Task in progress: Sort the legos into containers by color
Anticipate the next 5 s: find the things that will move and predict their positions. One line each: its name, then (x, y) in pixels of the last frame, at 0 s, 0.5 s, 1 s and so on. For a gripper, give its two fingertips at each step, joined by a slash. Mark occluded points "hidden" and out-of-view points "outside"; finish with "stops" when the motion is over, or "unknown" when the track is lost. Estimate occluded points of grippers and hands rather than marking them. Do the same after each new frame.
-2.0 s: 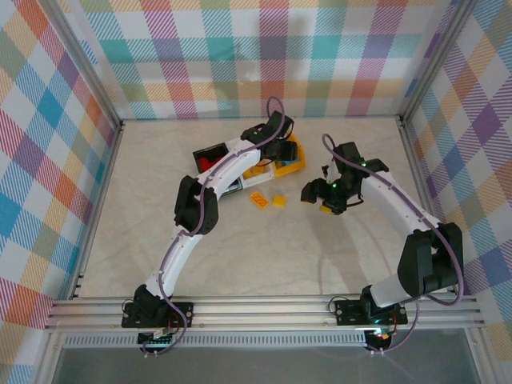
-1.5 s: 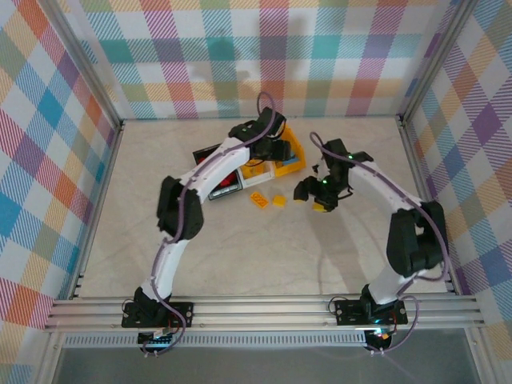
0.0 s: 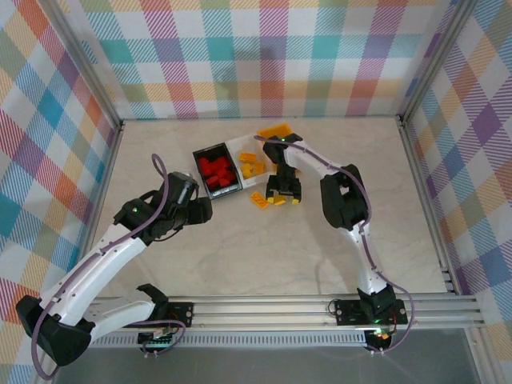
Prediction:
small yellow lego brick: (279, 201) (285, 201) (287, 202) (288, 202) (271, 178) (256, 165) (247, 169) (247, 170) hidden hidden hidden
robot's left gripper: (183, 209)/(205, 206) (183, 211)/(205, 209) (183, 212)/(204, 209) (184, 212)/(205, 209) (185, 213)/(206, 209) (186, 216)/(207, 212) (184, 223)/(205, 219) (189, 218)/(210, 213) (191, 218)/(211, 212) (184, 220)/(204, 213) (182, 222)/(202, 214)
robot's right gripper: (274, 202)/(291, 203) (281, 207)/(293, 208) (278, 201)/(295, 200) (281, 204)/(293, 201) (277, 195)/(288, 194) (246, 156)/(256, 157) (241, 152)/(255, 156) (254, 189)/(271, 184) (251, 203)/(267, 196) (254, 206)/(265, 201) (256, 198)/(263, 195)

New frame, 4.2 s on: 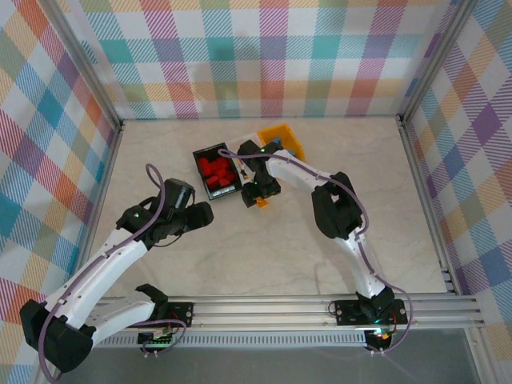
long orange-yellow lego brick: (260, 199) (259, 198) (260, 176) (258, 149) (251, 153) stops
robot's left gripper: (186, 220)/(207, 213) (183, 221)/(203, 214) (181, 223)/(201, 216) (177, 228)/(197, 220) (176, 230)/(196, 222) (178, 225)/(204, 214) (186, 202)/(213, 191) (170, 195)/(199, 187) (156, 203)/(187, 196) (149, 199)/(181, 195) (148, 197)/(178, 193)
robot's right gripper: (252, 204)/(267, 197) (256, 204)/(263, 201) (253, 178)/(260, 177) (246, 143)/(251, 147) (242, 143)/(251, 151) (262, 149)/(278, 153) (303, 182)/(327, 174) (346, 184)/(374, 186) (345, 183)/(370, 185) (335, 189)/(360, 188) (335, 186)/(361, 185)

